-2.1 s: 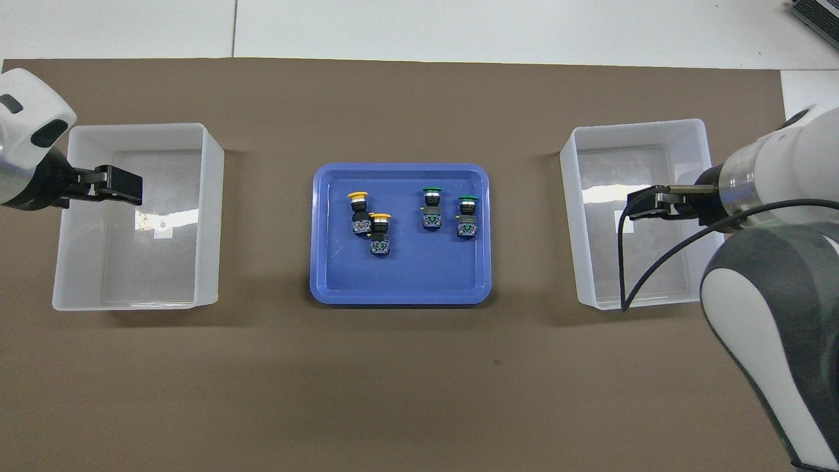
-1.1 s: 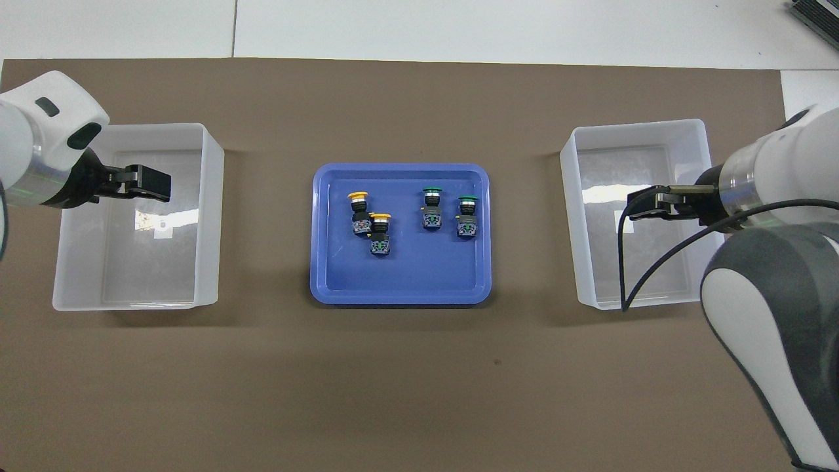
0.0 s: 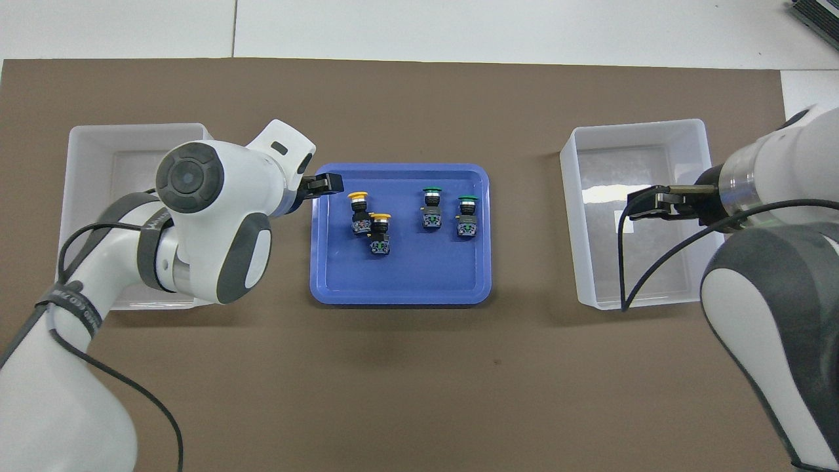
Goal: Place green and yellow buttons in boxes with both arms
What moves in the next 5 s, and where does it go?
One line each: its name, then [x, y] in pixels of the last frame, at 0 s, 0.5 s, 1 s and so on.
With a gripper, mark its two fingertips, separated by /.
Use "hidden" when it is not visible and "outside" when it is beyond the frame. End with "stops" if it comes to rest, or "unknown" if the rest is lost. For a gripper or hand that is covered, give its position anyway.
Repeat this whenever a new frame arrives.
yellow push button: [359, 214] [359, 214] hidden hidden hidden hidden [366, 189] [312, 150] [231, 141] [166, 146] [102, 153]
yellow push button: [379, 235] [379, 235] [379, 235] [380, 236] [383, 244] [383, 252] stops
robot's left gripper: [332, 185]/[285, 195] [368, 195]/[325, 206] [380, 203]/[338, 217] [383, 206]/[347, 220] [379, 210]/[358, 219] [377, 207]/[358, 216] [371, 188]/[351, 197] [325, 153]/[305, 165] [247, 146]/[224, 154] [162, 152]/[137, 154] [115, 162]/[89, 160]
robot's right gripper: [699, 217]/[634, 213] [699, 217]/[634, 213] [700, 213]/[634, 209] [722, 217]/[652, 212] [722, 220]/[652, 217] stops

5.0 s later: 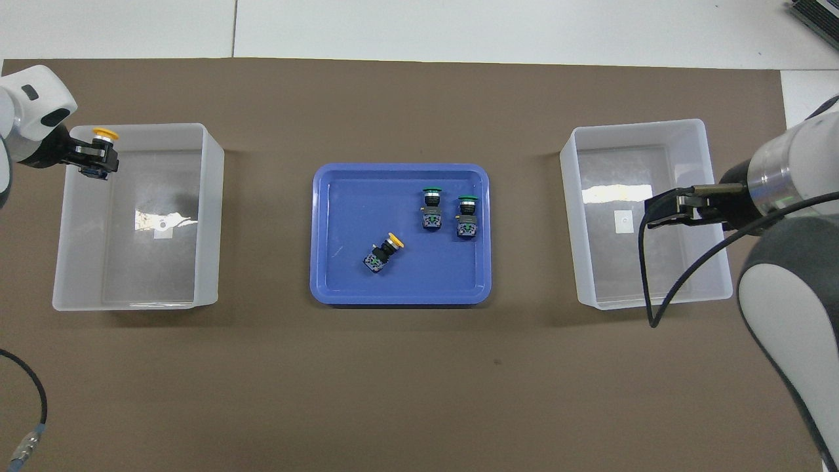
yellow push button: [98, 153] [92, 176] [102, 193] [114, 199] [129, 207] stops
robot's left gripper: [111, 164]/[86, 161] [102, 186]/[77, 182] [114, 203]/[90, 200] [115, 200]/[90, 199] [140, 210]/[103, 208] [135, 193]/[86, 190] [153, 171]/[101, 170] [210, 167]/[159, 170] stops
robot's right gripper: [723, 222]/[653, 220] [723, 222]/[653, 220] [722, 222]/[653, 221] [717, 214]/[648, 213] [664, 192]/[599, 194] [585, 175]/[525, 174] [516, 176]/[463, 174] [475, 179]/[426, 180] [454, 187]/[408, 190] [451, 200]/[413, 203] [444, 195]/[429, 197]

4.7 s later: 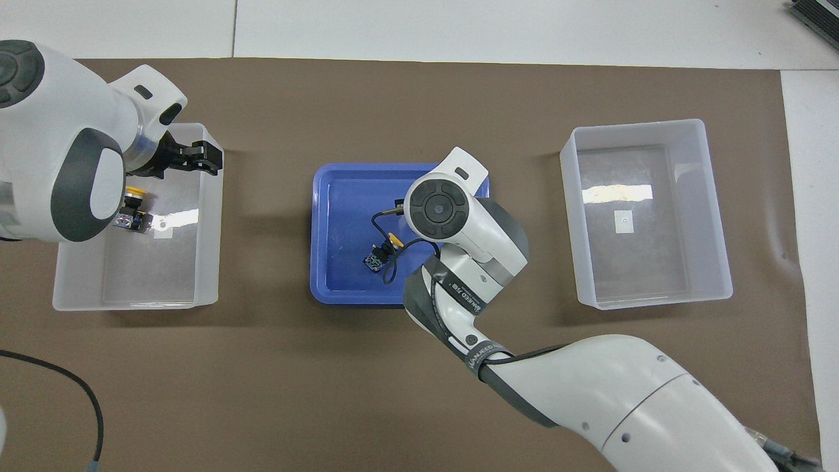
yellow push button: [383, 252] [383, 252] [383, 252] [383, 252] [383, 252] [383, 252] [383, 252] hidden hidden hidden [344, 237]
green push button: hidden hidden [540, 159] [592, 172] [608, 182] [608, 188] [605, 192] stops
robot's left gripper: [211, 167]/[162, 171] [218, 168]/[169, 172] [261, 174]/[215, 176] [335, 191]/[291, 196] [378, 209]/[337, 210] [389, 214]/[347, 212] [396, 230]/[355, 220] [404, 248]/[362, 232] [395, 254]/[356, 234] [380, 252]/[364, 244] [348, 225]/[334, 220]
robot's right gripper: [447, 200]/[422, 203] [454, 181]/[439, 183] [535, 146]/[517, 146] [605, 166]/[587, 166] [613, 173]/[597, 174] [614, 181]/[598, 182] [614, 183]/[592, 184] [648, 169]/[596, 173] [591, 178]/[539, 177] [523, 188]/[471, 188] [494, 195]/[445, 196]

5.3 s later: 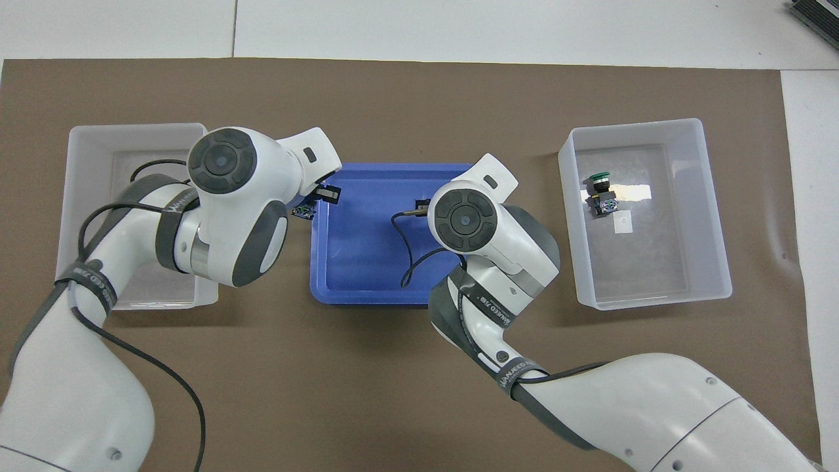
yellow push button: [311, 201] [217, 154] [139, 159] [140, 179] [157, 192] [166, 197] stops
green push button: hidden hidden hidden [520, 174] [573, 169] [630, 174] [637, 188] [630, 190] stops
robot's left gripper: [320, 190]/[304, 186] [229, 145]/[211, 144] [153, 150]/[134, 149] [154, 173]/[137, 172] [171, 185]/[155, 184] [180, 186]/[147, 182] [165, 166]/[125, 162] [132, 159]/[85, 154] [94, 167]/[39, 160] [78, 210]/[17, 203] [73, 220]/[6, 217]
robot's right gripper: [480, 204]/[433, 205] [478, 205]/[439, 207] [469, 209]/[442, 210] [486, 185]/[470, 186] [586, 147]/[568, 148] [639, 164]/[622, 166] [638, 180]/[622, 182] [636, 181]/[619, 183] [646, 173]/[616, 177] [673, 172]/[626, 176] [686, 171]/[625, 176]

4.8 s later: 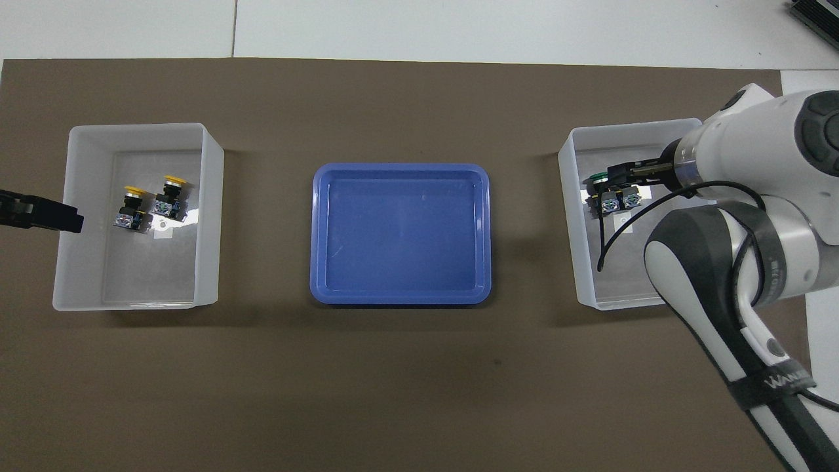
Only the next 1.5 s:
robot's left gripper: [73, 222]/[9, 215] [78, 217]/[5, 216] [76, 208]/[2, 208] [91, 199]/[17, 196]
robot's right gripper: [676, 173]/[618, 178] [703, 164]/[638, 169] [710, 165]/[644, 167] [748, 203]/[676, 203]

